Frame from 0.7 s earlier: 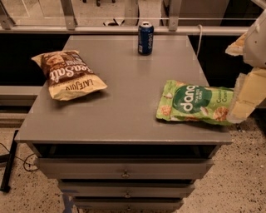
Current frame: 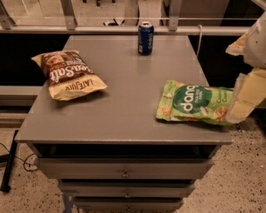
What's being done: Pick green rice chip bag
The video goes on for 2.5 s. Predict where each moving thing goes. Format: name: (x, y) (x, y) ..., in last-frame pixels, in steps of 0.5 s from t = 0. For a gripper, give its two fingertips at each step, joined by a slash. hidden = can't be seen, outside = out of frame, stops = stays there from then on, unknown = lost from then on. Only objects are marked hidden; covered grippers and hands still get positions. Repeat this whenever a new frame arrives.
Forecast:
robot gripper: (231, 119)/(228, 51) (227, 120)/(226, 55) (213, 124)/(218, 69) (200, 125)/(209, 82) (194, 120)/(203, 87) (192, 116)/(199, 90)

